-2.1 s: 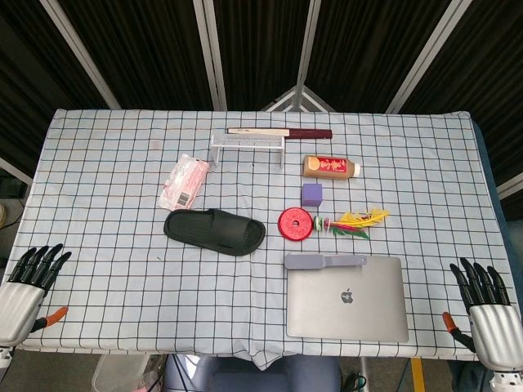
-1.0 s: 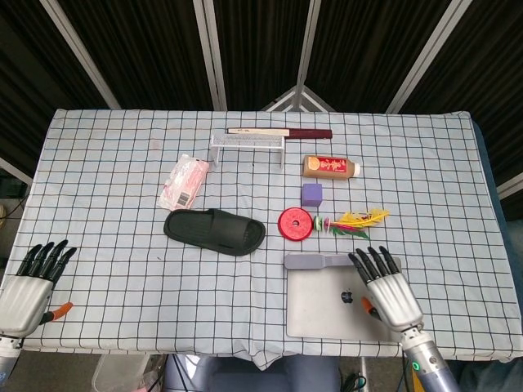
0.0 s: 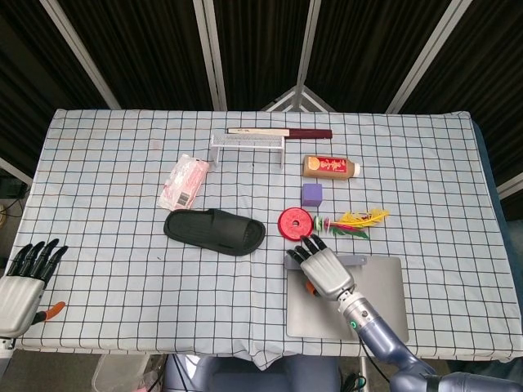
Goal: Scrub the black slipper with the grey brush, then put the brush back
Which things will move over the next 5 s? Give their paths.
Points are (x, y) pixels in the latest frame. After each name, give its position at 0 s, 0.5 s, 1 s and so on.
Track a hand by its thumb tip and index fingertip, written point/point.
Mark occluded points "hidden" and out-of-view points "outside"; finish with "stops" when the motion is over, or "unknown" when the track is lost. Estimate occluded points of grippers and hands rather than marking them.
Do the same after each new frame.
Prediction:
grey brush: (324, 261) (324, 261) (325, 262) (326, 265) (324, 265) (325, 263) (322, 256) (313, 243) (308, 230) (301, 222) (292, 229)
left robot hand: (64, 304)/(67, 247) (67, 306)/(72, 250) (69, 305)/(75, 250) (71, 301)/(79, 253) (73, 299)/(83, 254) (77, 300)/(89, 256) (97, 287)/(112, 249) (130, 255)/(149, 226) (151, 251)/(168, 226) (154, 251)/(170, 229) (153, 253)/(167, 231)
right robot hand: (307, 283)/(288, 252) (312, 280)/(293, 251) (315, 275)/(299, 251) (314, 276)/(299, 256) (314, 275)/(299, 256) (313, 273)/(298, 254) (307, 265)/(293, 247) (295, 252)/(282, 236) (290, 239)/(276, 222) (283, 232)/(270, 213) (274, 239)/(261, 221)

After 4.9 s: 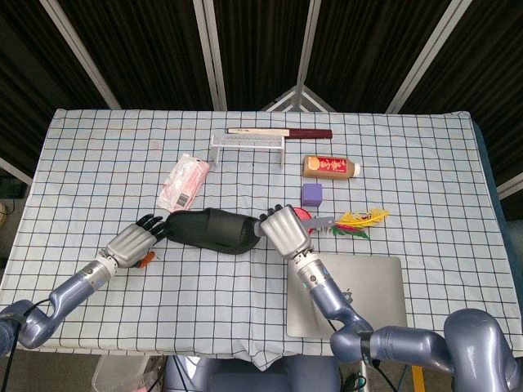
grey brush: (293, 226) (284, 243) (266, 256) (258, 255) (257, 257) (262, 257) (266, 253) (256, 259) (257, 257) (254, 262) (252, 266)
black slipper: (213, 230) (214, 231) (218, 230) (227, 236) (231, 247) (223, 252) stops
pink and white packet: (184, 183) (184, 183) (186, 182) (191, 187) (190, 193) stops
left robot hand: (154, 253)/(168, 231) (152, 253)/(167, 231) (158, 252)/(173, 230) (168, 260)/(183, 238) (168, 270)/(184, 250) (158, 273)/(176, 253) stops
right robot hand: (275, 236)/(261, 217) (269, 252)/(257, 235) (251, 267)/(236, 253) (242, 267)/(226, 254) (242, 270)/(227, 256) (248, 268)/(234, 253) (253, 263)/(239, 248) (243, 269)/(229, 254) (243, 266)/(229, 252) (240, 272)/(227, 257) (237, 275)/(224, 260)

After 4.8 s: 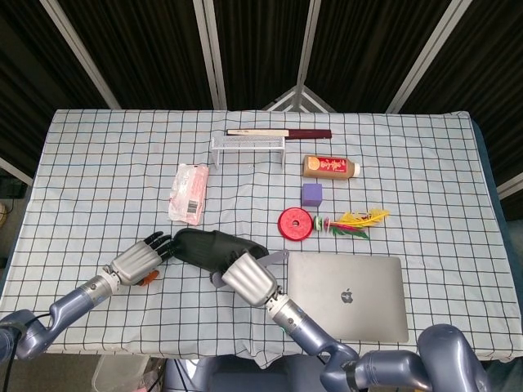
grey brush: (248, 268) (257, 263) (274, 255) (310, 243) (349, 242) (362, 264) (365, 278) (363, 282) (362, 271) (362, 251) (362, 251)
black slipper: (221, 253) (221, 252) (217, 253) (210, 253) stops
left robot hand: (158, 272)/(174, 252) (157, 272)/(173, 252) (153, 274)/(169, 252) (146, 270)/(163, 246) (137, 266)/(159, 230) (129, 267)/(149, 226) (125, 269)/(145, 225) (125, 271)/(145, 227) (124, 272)/(145, 228) (114, 278)/(130, 230) (99, 287)/(110, 232)
right robot hand: (235, 278)/(222, 262) (239, 271)/(227, 256) (253, 266)/(240, 249) (287, 252)/(274, 233) (327, 250)/(318, 230) (343, 271)/(333, 252) (346, 285)/(337, 264) (340, 287)/(325, 249) (333, 285)/(314, 243) (339, 279)/(320, 244) (356, 278)/(340, 238)

